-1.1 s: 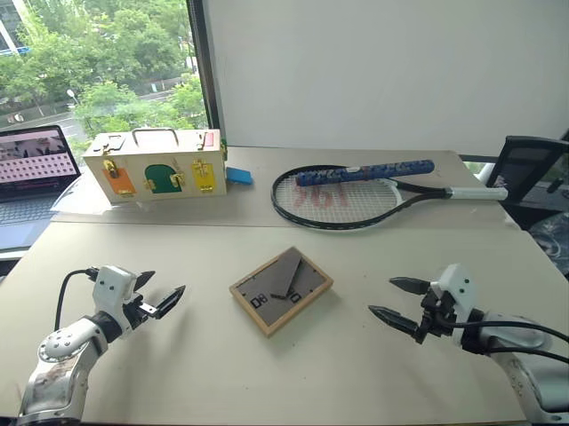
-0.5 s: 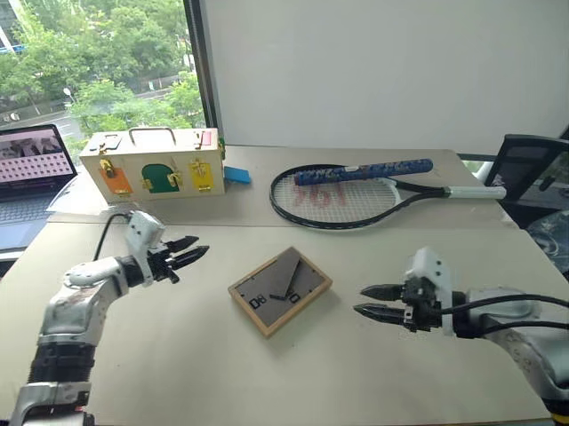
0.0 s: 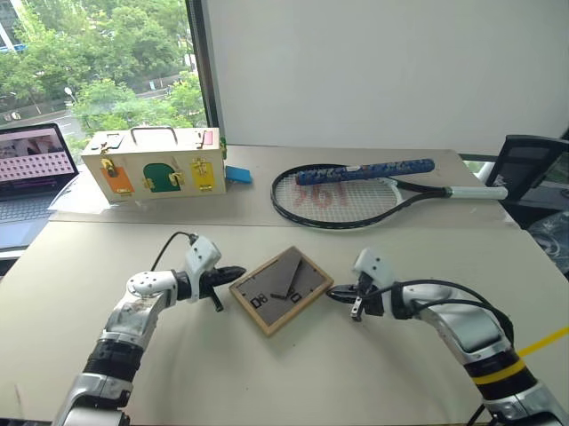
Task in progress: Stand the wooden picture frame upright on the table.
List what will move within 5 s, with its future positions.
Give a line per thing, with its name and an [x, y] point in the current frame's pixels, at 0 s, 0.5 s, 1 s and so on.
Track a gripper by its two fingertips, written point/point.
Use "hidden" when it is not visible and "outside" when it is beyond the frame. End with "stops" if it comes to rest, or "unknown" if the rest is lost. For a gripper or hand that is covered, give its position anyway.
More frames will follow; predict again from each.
wooden picture frame: [281, 289] [299, 309] [297, 311] [298, 311] [298, 311] [298, 311] [297, 310] [297, 309] [301, 302] [297, 272] [305, 261]
left gripper: [245, 271]/[246, 270] [261, 307]/[262, 307] [247, 295]/[248, 294] [233, 283]/[234, 282] [225, 273]/[227, 272] [250, 303]/[256, 300] [272, 327]/[283, 321] [282, 326]/[293, 319] [285, 327]/[292, 321] [281, 297]/[287, 292] [288, 284]/[294, 280]
right gripper: [326, 292]/[326, 294] [322, 285]/[322, 288] [332, 294]/[332, 296] [347, 301]/[347, 303] [359, 306]/[358, 308] [349, 314]/[348, 316] [339, 319]/[338, 322] [331, 318]/[330, 320] [332, 306]/[331, 312] [320, 253]/[314, 272] [311, 246]/[298, 279]

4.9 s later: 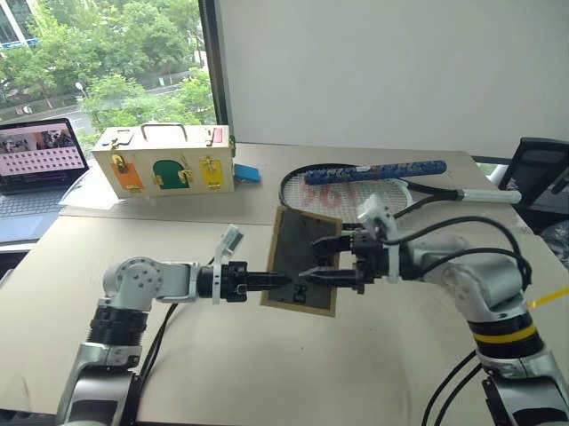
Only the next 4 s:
wooden picture frame: [303, 261] [306, 256] [289, 243] [294, 245] [299, 234] [303, 213] [297, 237] [290, 252] [290, 252]
left gripper: [286, 284]/[293, 280] [288, 278]/[294, 274] [272, 261]/[277, 256] [276, 262]/[283, 258] [253, 258]/[262, 263] [212, 253]/[224, 272] [210, 246]/[228, 268] [208, 249]/[227, 272] [203, 256]/[222, 278]
right gripper: [309, 244]/[299, 275] [330, 246]/[311, 285] [373, 224]/[361, 257] [329, 207]/[325, 243] [317, 214]/[317, 238] [317, 222]/[314, 238] [304, 255]/[300, 260] [301, 275]/[294, 283] [314, 273]/[301, 294]

